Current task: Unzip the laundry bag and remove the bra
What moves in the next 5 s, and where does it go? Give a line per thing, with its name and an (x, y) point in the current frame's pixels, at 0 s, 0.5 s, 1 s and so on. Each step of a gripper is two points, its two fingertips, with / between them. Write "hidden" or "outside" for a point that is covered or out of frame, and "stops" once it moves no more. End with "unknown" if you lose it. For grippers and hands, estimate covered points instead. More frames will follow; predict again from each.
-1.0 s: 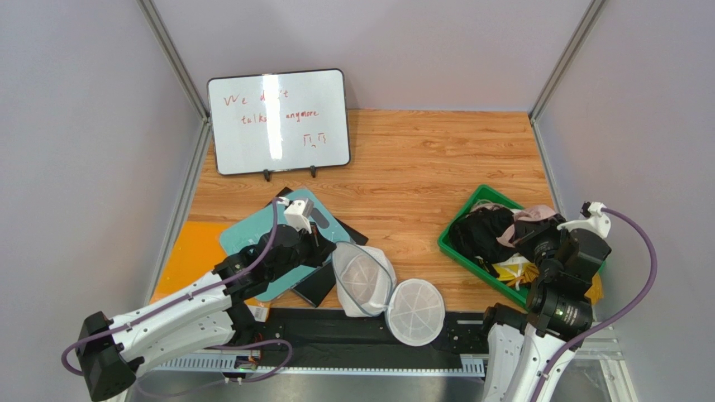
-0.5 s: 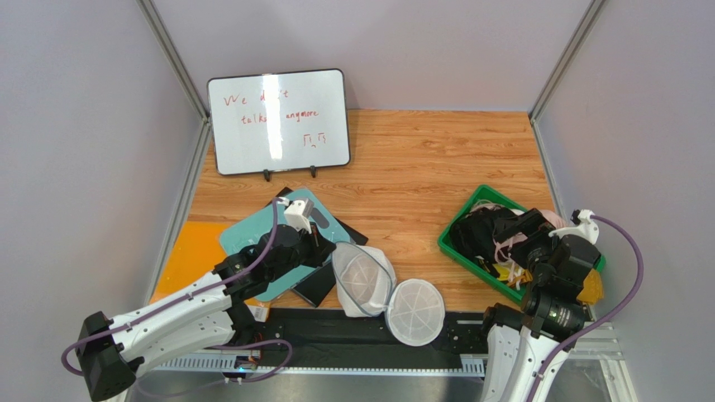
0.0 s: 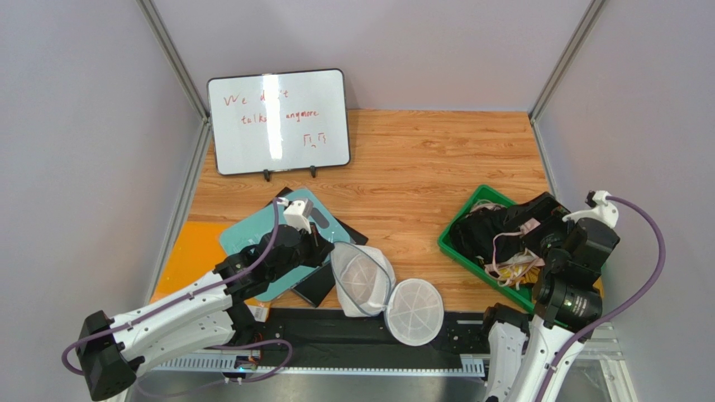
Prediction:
white mesh laundry bag: (388, 294) (385, 294) (385, 290) (383, 287) (383, 283) (383, 275) (399, 260) (403, 251) (394, 251) (391, 254) (390, 259)
robot's left gripper: (333, 244)/(333, 244) (329, 245)/(329, 245) (331, 239)/(331, 239) (329, 236)/(329, 236) (329, 235)/(329, 235) (329, 236)/(329, 236) (339, 236)/(339, 236) (362, 240)/(362, 240) (368, 242)/(368, 242) (370, 259)/(370, 259) (358, 255)/(366, 257)
robot's right gripper: (511, 207)/(540, 229) (417, 242)/(444, 242) (412, 277)/(441, 277) (420, 288)/(443, 293) (424, 294)/(430, 295) (427, 259)/(427, 259) (455, 236)/(455, 236) (446, 215)/(447, 215) (397, 220)/(397, 220) (370, 224)/(371, 224) (366, 249)/(366, 248)

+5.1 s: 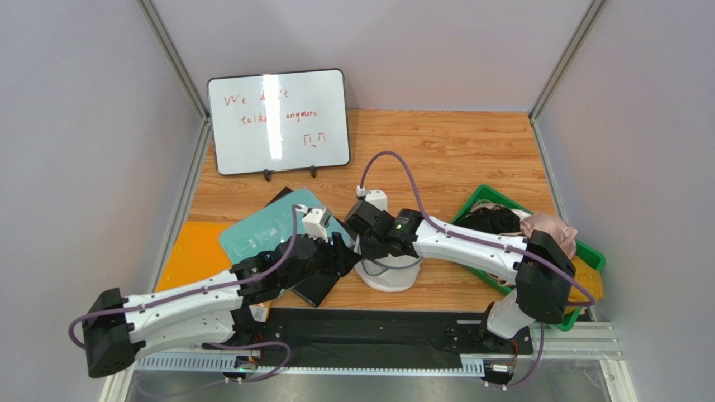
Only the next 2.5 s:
robot's left gripper: (346, 252)/(360, 256) (321, 250)/(340, 251) (308, 244)/(329, 245) (283, 221)/(306, 217) (258, 210)/(284, 205) (251, 216)/(278, 213)
robot's right gripper: (367, 252)/(367, 252) (350, 260)/(374, 255) (354, 262)/(385, 253) (412, 211)/(445, 213) (464, 198)/(495, 208) (465, 201)/(496, 210)

